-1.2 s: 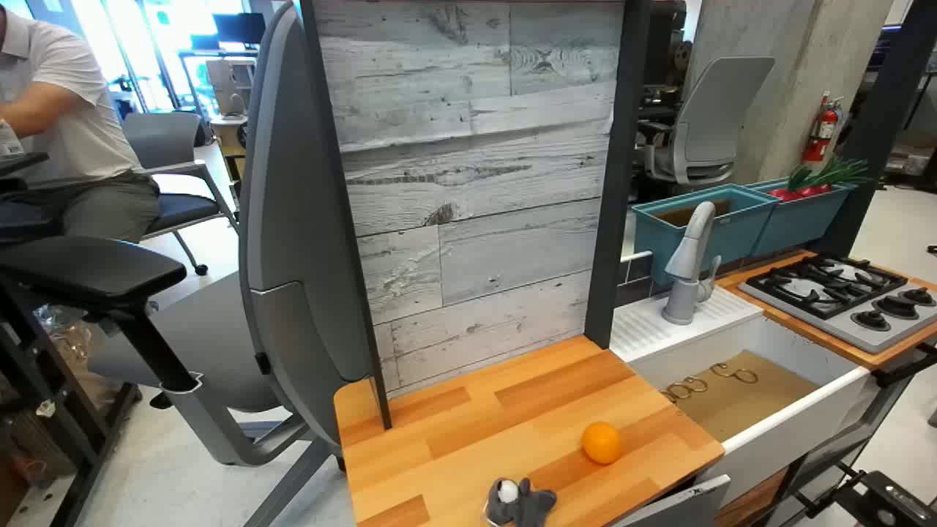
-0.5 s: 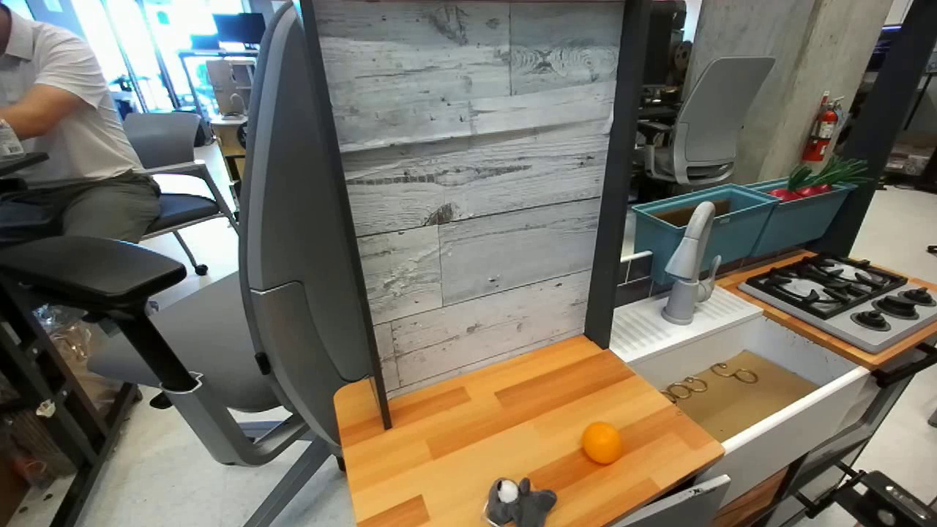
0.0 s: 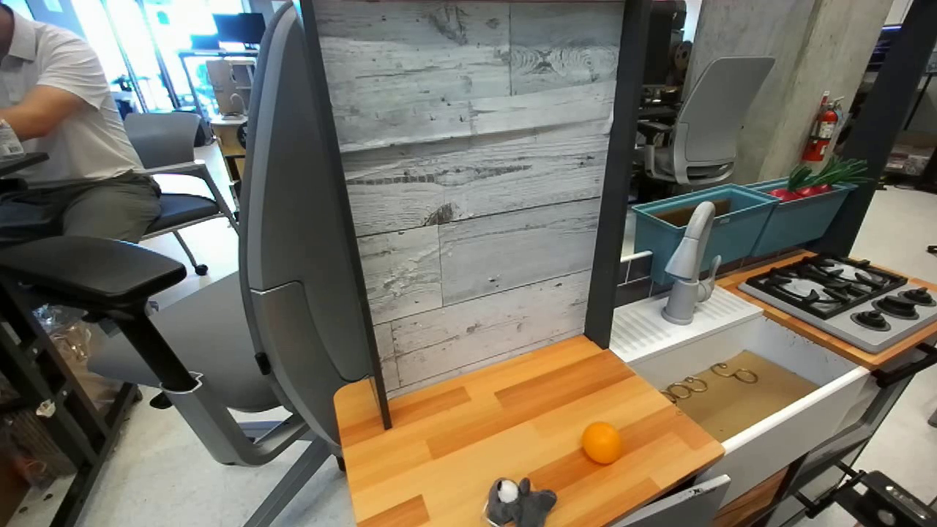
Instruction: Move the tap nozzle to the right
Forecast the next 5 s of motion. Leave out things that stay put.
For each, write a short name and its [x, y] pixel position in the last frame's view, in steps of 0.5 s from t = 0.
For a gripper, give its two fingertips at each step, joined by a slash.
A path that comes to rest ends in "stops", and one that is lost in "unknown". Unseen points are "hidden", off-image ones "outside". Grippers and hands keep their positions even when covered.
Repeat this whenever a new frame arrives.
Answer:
gray tap nozzle: [691, 244] [691, 244] [691, 244] [691, 244] [691, 244] [691, 244] [693, 245] [696, 245] [698, 246] [716, 244] [727, 242]
gripper: outside outside outside [916, 96]/[814, 97] [825, 167]/[742, 168] [775, 218]/[702, 224] [747, 232]/[680, 240] [739, 249]/[676, 261] [742, 253]/[679, 267] [781, 261]/[714, 276] [816, 264]/[745, 275]

